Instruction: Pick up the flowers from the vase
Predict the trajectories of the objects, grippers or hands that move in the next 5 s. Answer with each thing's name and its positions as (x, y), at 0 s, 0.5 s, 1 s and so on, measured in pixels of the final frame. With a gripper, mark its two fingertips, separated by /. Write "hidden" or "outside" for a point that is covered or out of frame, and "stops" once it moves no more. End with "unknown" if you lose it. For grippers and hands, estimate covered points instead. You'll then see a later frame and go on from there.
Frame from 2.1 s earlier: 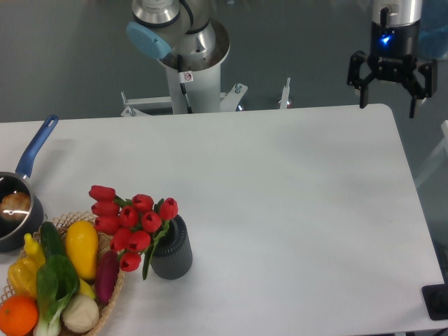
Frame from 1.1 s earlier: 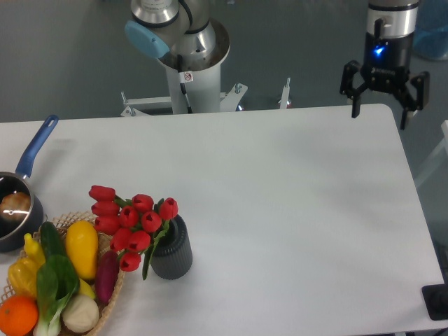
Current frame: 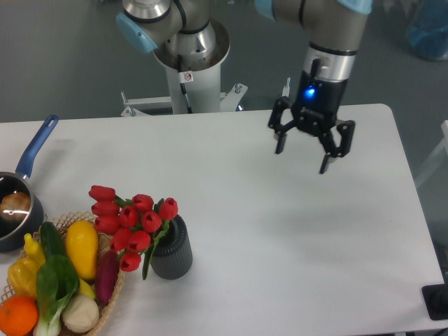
gripper: (321, 171)/(280, 153) (276, 186)/(234, 162) (229, 203)/(192, 173) (210, 208)/(176, 176) (202, 211)/(169, 179) (200, 216)/(168, 184) (195, 228)/(164, 194) (190, 237)/(160, 203) (182, 241)/(152, 206) (175, 243)/(148, 207) (171, 245)/(144, 208)

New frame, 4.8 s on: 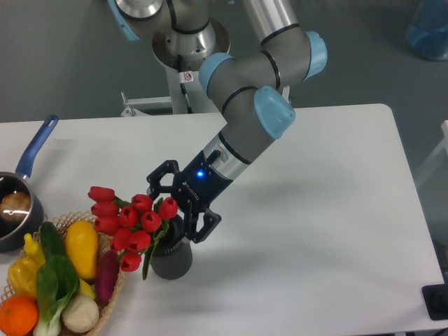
gripper: (171, 244)/(145, 208) (171, 245)/(144, 209) (167, 246)/(142, 210) (165, 246)/(141, 210) (161, 243)/(141, 214) (157, 240)/(142, 218) (158, 239)/(143, 217) (157, 237)/(144, 218) (156, 236)/(144, 219) stops

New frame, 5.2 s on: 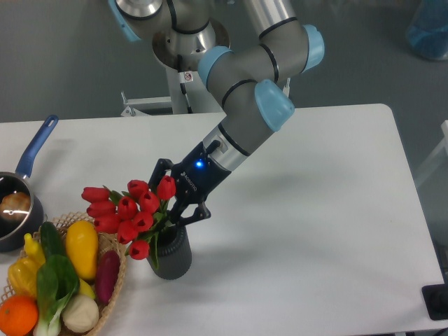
red tulip bouquet: (134, 218) (137, 208) (141, 195) (140, 187) (144, 180) (151, 173) (161, 166) (162, 159) (177, 146) (189, 139) (216, 129)
gripper: (156, 229)/(144, 212) (160, 223)/(147, 206) (160, 215)/(146, 197) (156, 210)/(142, 192) (162, 204)/(148, 186) (169, 194)/(153, 176) (172, 187)/(159, 172) (172, 181)/(160, 168) (184, 170)/(171, 156) (195, 165)/(181, 151) (218, 153)/(202, 138)

